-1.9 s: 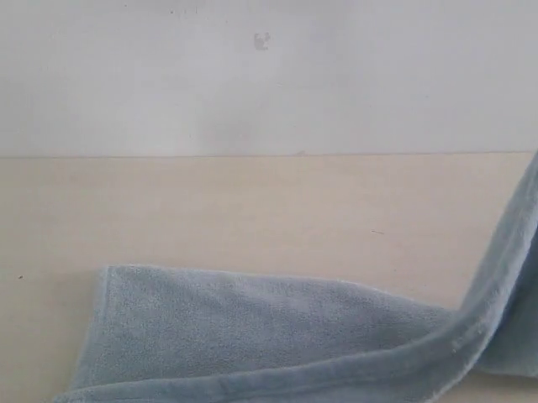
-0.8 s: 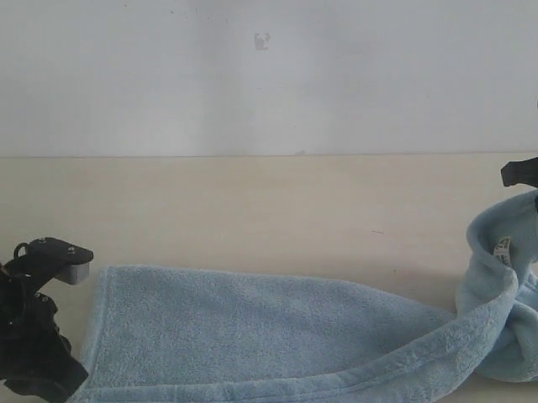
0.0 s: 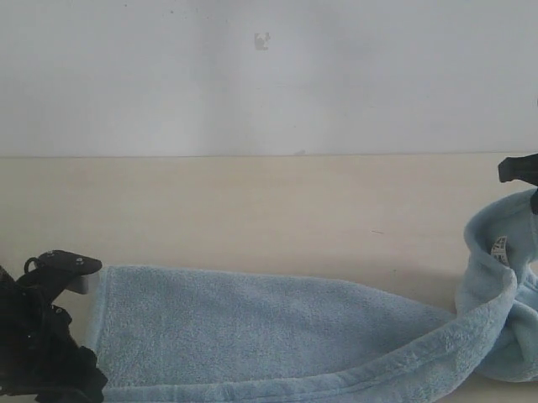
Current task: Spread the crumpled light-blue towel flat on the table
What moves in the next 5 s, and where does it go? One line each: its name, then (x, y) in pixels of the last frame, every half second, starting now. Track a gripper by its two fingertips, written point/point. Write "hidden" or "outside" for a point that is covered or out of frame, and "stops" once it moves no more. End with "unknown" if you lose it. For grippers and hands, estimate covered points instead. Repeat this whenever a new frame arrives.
light-blue towel: (324, 332) (324, 332) (314, 324) (284, 251) (292, 299) (298, 314) stops
robot's left gripper: (66, 392)/outside (80, 399)/(84, 401) (70, 307)/(73, 309) outside (11, 143)/(16, 145) (77, 204)/(80, 205) (76, 185)/(99, 193) (47, 145)/(88, 153) (63, 267)/(66, 267) (102, 303)/(105, 304) (108, 310)/(111, 311)
robot's right gripper: (534, 206)/(535, 206) (534, 205)/(535, 205) (534, 200)/(535, 200) outside outside (530, 181)/(531, 181) outside outside outside outside outside

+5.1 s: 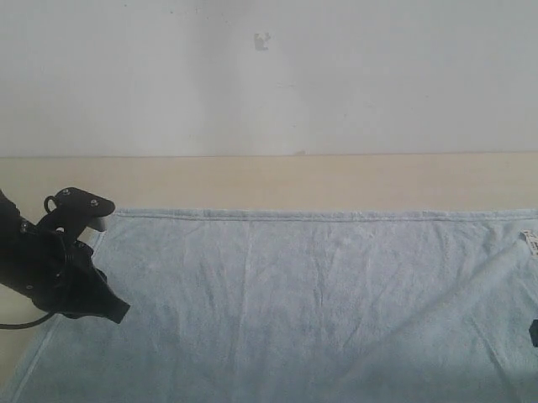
light-blue towel: (296, 312) (301, 315) (301, 315) (299, 314) (292, 306) (296, 294) stops
robot's left gripper: (108, 310)/(111, 311) (107, 307)/(109, 308) (140, 209)/(142, 209) (121, 233)/(123, 234) (98, 228)/(100, 228) (80, 172)/(82, 172) outside outside outside stops
robot's right gripper: outside outside outside outside outside (535, 208)/(535, 208) outside outside outside outside outside

